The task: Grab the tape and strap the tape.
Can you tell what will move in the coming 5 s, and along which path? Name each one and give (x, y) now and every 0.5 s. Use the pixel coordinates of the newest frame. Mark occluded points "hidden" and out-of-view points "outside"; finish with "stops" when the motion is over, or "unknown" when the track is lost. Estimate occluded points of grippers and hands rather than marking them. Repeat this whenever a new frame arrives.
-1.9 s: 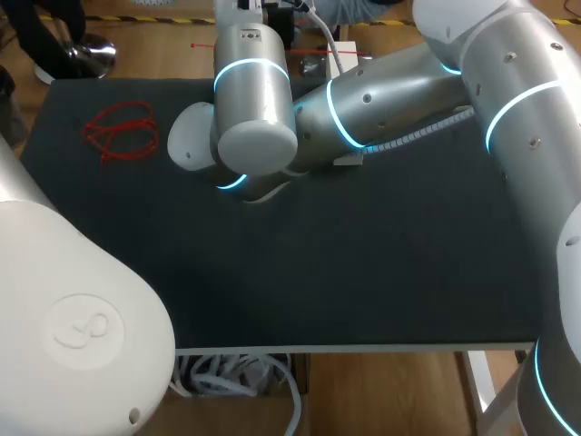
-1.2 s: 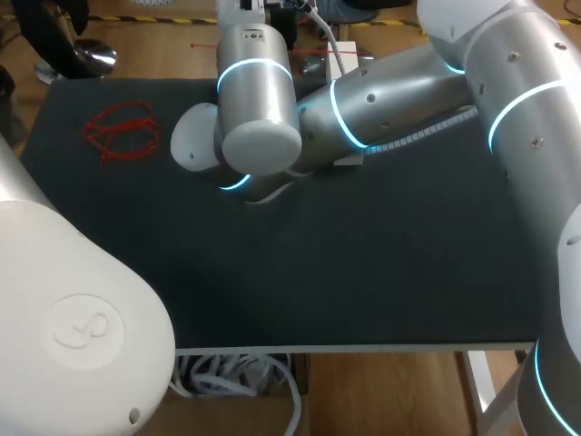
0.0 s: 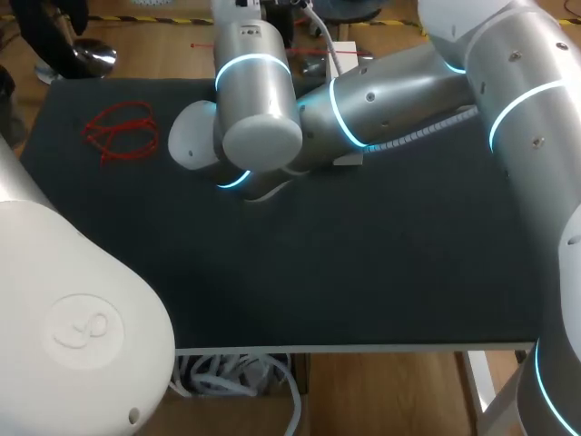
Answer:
coiled red cable: (271, 16) (271, 17) (271, 18) (269, 18) (267, 18) (265, 18) (275, 21) (285, 24) stops

